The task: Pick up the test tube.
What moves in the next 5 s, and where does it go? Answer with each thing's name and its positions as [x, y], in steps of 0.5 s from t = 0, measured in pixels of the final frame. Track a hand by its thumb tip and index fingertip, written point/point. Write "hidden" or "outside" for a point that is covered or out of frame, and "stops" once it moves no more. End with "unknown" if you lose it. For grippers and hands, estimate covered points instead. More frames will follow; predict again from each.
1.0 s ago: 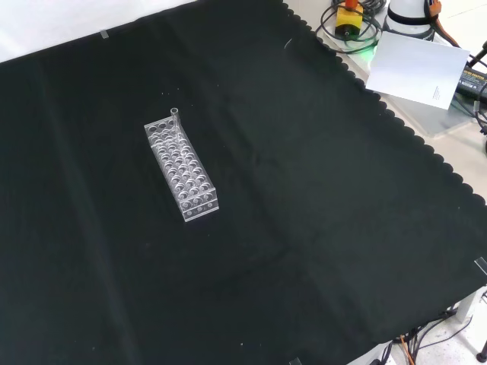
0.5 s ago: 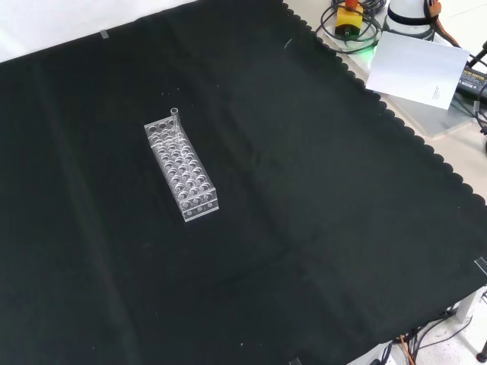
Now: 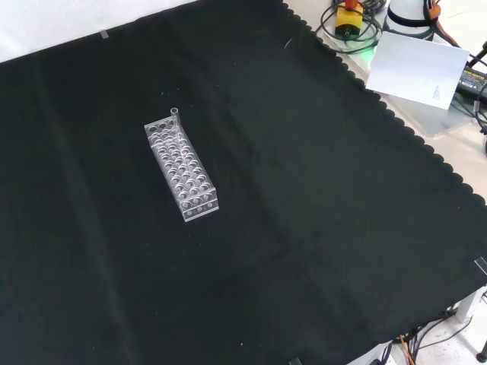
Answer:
white robot hand: outside [247, 11]/[174, 0] [218, 47]/[147, 36] [189, 78]/[125, 76] [196, 85]/[139, 87] [211, 94]/[158, 99] [210, 109]/[159, 116] [208, 114]/[159, 122] [210, 113]/[162, 120] [204, 115]/[159, 123] [199, 117]/[155, 125]

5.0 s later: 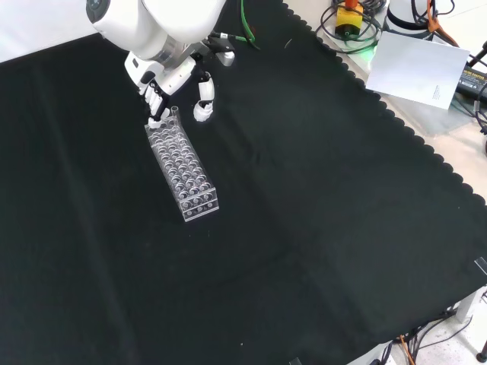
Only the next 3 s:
clear test tube: [177, 126] [180, 127] [182, 127] [183, 126] [181, 123] [180, 116] [176, 102]
white robot hand: [199, 117]/[155, 125] [196, 119]/[163, 125] [192, 121]/[171, 124] [189, 122]/[175, 122] [187, 118]/[174, 117] [187, 111]/[173, 109] [185, 93]/[170, 92]

